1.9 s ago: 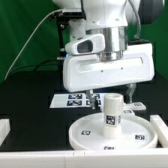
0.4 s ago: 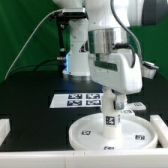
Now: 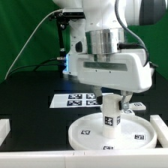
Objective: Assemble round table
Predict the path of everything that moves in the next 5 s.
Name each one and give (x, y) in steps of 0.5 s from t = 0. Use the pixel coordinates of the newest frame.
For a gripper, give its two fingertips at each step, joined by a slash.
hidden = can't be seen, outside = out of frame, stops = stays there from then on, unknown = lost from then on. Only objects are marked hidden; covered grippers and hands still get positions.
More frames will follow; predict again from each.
gripper: (102, 104)/(122, 108) (97, 106)/(125, 106) (97, 108)/(123, 104) (104, 106)/(127, 100) (107, 105)/(123, 102) (104, 104)/(123, 104) (101, 103)/(117, 105) (108, 101)/(114, 106) (108, 101)/(112, 107) (105, 101)/(127, 106) (101, 104)/(130, 103)

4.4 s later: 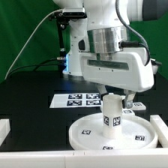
gripper: (107, 101)/(126, 106) (102, 103)/(129, 104) (99, 105)/(128, 102) (100, 107)/(122, 102) (103, 106)/(119, 104) (104, 105)/(123, 105) (105, 105)/(121, 107) (107, 104)/(118, 107) (107, 103)/(118, 108) (119, 83)/(136, 86) (121, 83)/(142, 86)

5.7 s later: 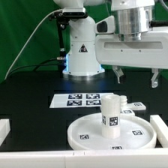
white cross-shaped table base: (123, 107) (123, 107) (123, 107) (123, 107) (123, 107) (123, 107) (123, 107) (123, 107) (123, 107) (122, 107) (120, 104)
gripper: (126, 83)/(151, 86) (135, 89)/(162, 88) (133, 91)/(156, 87) (132, 91)/(152, 86) (123, 91)/(143, 87) (119, 93)/(138, 90) (117, 96)/(137, 94) (116, 98)/(135, 98) (111, 101)/(130, 102) (113, 100)/(128, 101) (117, 100)/(123, 101)

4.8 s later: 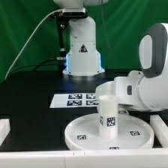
white cross-shaped table base: (120, 107) (119, 101) (94, 69) (64, 72) (57, 74) (47, 79) (40, 90) (34, 99) (22, 103) (21, 111) (26, 118)
gripper: (117, 100)/(124, 101) (117, 89)/(123, 89) (89, 61)/(97, 62) (56, 66)/(65, 66) (49, 67)/(59, 66) (40, 72)/(50, 72) (31, 88)/(41, 88) (31, 92)/(41, 92) (17, 102)/(28, 103) (8, 102)/(18, 105) (24, 116)/(34, 119)

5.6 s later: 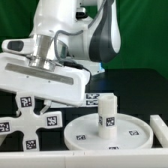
white cross-shaped table base: (29, 123) (30, 125) (30, 128) (33, 126) (31, 125) (30, 125) stops
gripper: (24, 117)/(35, 120) (23, 119)/(37, 122) (15, 117)/(45, 124) (16, 107)/(47, 113) (20, 96)/(51, 99) (15, 101)/(47, 103) (15, 98)/(45, 98) (18, 99)/(47, 98) (7, 101)/(36, 98) (8, 103)/(37, 99) (15, 112)/(43, 108)

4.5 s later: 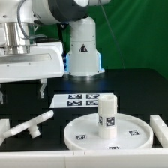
gripper: (8, 103)/(37, 99) (15, 112)/(43, 108) (20, 114)/(48, 107) (22, 112)/(50, 105) (16, 106)/(43, 95) (9, 112)/(36, 102) (11, 118)/(37, 108) (17, 122)/(44, 112) (18, 126)/(45, 116) (17, 126)/(44, 117) (17, 126)/(43, 118)

